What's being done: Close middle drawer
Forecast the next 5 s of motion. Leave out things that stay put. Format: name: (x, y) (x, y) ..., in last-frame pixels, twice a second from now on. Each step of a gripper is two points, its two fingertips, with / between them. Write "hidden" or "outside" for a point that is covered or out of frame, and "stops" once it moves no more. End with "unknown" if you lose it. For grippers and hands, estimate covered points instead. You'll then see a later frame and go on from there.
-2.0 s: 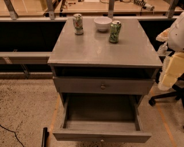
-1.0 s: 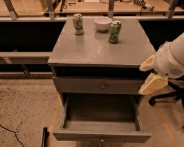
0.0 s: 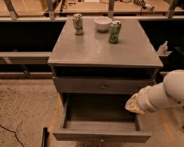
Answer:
gray wooden drawer with round knob: (102, 118) (102, 118) (102, 118) (102, 118) (102, 118) (102, 118) (102, 118) (102, 118) (102, 115) (101, 112) (101, 111)
robot gripper: (126, 106)/(125, 108) (126, 113)/(125, 115) (126, 122)/(125, 124) (124, 131)/(124, 133) (123, 135)/(122, 137) (122, 136)/(122, 138) (121, 138)/(121, 139) (120, 138)/(120, 140) (120, 135)/(119, 137) (118, 130)/(118, 132) (117, 127)/(116, 128)

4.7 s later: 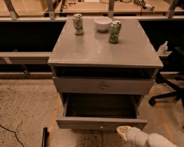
gray wooden drawer with round knob: (101, 111) (101, 110) (101, 109) (101, 108) (101, 106) (101, 105) (101, 103) (101, 102) (101, 100) stops
robot gripper: (118, 128)/(117, 129) (117, 127)/(116, 128) (116, 124)/(115, 126) (115, 122)/(114, 123) (114, 119)/(113, 121) (114, 117)/(113, 118) (113, 114)/(112, 115) (113, 112)/(112, 113) (112, 109)/(111, 110) (112, 108)/(111, 109) (112, 107)/(111, 108)

